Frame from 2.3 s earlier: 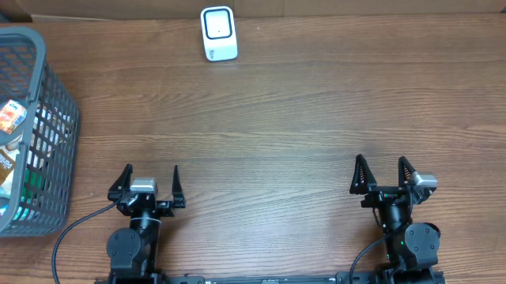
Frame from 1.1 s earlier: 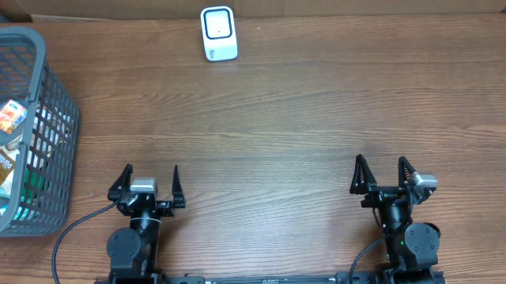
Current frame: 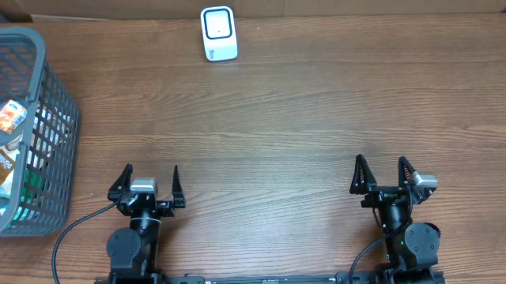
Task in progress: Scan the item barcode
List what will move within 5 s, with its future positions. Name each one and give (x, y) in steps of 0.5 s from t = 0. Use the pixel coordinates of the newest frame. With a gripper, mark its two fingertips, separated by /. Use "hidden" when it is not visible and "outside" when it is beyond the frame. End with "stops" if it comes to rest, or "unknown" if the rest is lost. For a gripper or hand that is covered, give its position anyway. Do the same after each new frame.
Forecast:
robot's left gripper: (131, 166)/(175, 166) (126, 165)/(170, 167) (126, 164)/(171, 168) (106, 144)/(159, 147) (108, 83)/(161, 90) (121, 77)/(167, 72) outside/(4, 89) outside/(12, 141) (11, 200)/(29, 163) (13, 205)/(33, 168) (28, 208)/(47, 174)

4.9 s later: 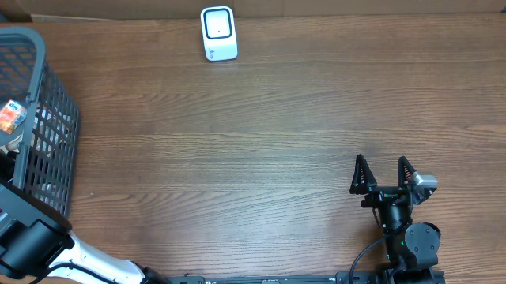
robot's left gripper: (28, 209)/(47, 175) (30, 204)/(48, 172) (32, 198)/(49, 170) (32, 195)/(50, 169) (34, 201)/(55, 172) (38, 189)/(42, 184) (39, 186)/(39, 186) (22, 191)/(42, 162) (31, 203)/(58, 170) (26, 205)/(49, 182) (7, 188)/(29, 165)

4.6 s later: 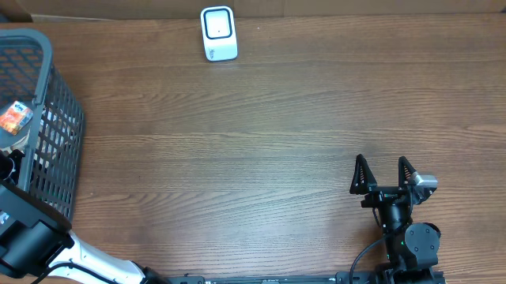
beige and brown snack pouch: (14, 162) (14, 162) (14, 162) (15, 159) (17, 155) (17, 153) stops
robot's left gripper: (26, 204)/(47, 183) (1, 182)/(23, 158) (4, 167)/(26, 141) (6, 175)/(33, 148) (13, 167)/(27, 152) (13, 161)/(26, 148) (14, 122)/(46, 106) (28, 129)/(62, 123) (36, 137)/(72, 132) (45, 135)/(59, 133) (49, 134)/(49, 134)

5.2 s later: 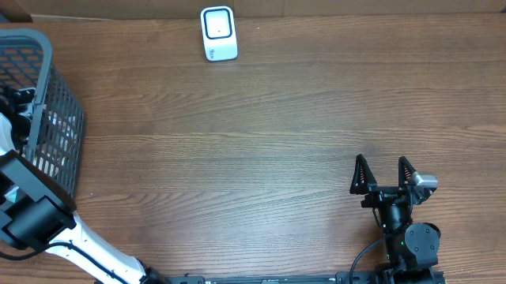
beige and brown snack pouch: (19, 150) (19, 150) (19, 150) (19, 150) (19, 150) (15, 139) (20, 92) (124, 49) (252, 69) (281, 108) (283, 121)
robot's left gripper: (46, 135)/(46, 135) (10, 120)/(10, 120) (12, 148)/(50, 130) (27, 153)/(60, 140) (38, 147)/(45, 145) (24, 138)/(31, 135) outside (130, 22)/(137, 21) (259, 67)/(265, 69) (289, 107)/(295, 105) (280, 118)/(315, 106)

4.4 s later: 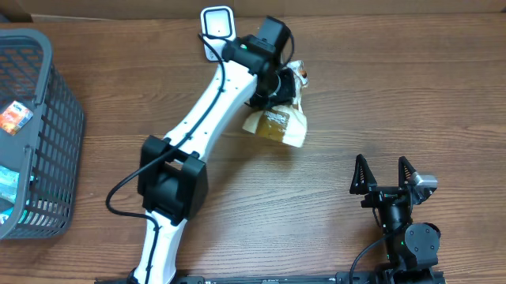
beige and brown snack pouch: (281, 105) (282, 118) (284, 131) (285, 142) stops
robot's left gripper: (284, 102)/(290, 101) (279, 118)/(315, 107) (262, 95)/(298, 85) (51, 72)/(88, 35) outside outside/(8, 111) outside/(17, 112) outside/(30, 120) outside/(38, 124) (4, 124)/(39, 117) (22, 122)/(22, 122)

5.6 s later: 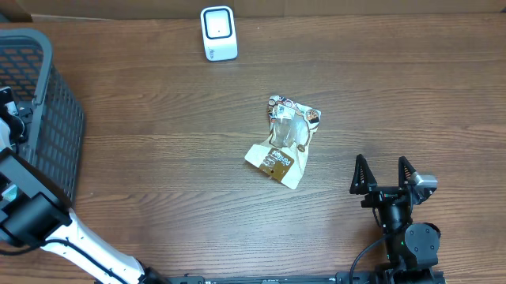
small orange packet: hidden hidden (145, 54) (228, 109) (264, 132) stops
robot's left gripper: (27, 132)/(27, 131) outside (156, 70)/(157, 70) (260, 124)/(260, 124) (262, 134)/(265, 132) (246, 141)/(280, 125) (216, 108)/(251, 95) (46, 129)/(78, 90) outside outside/(10, 168) outside/(18, 173)

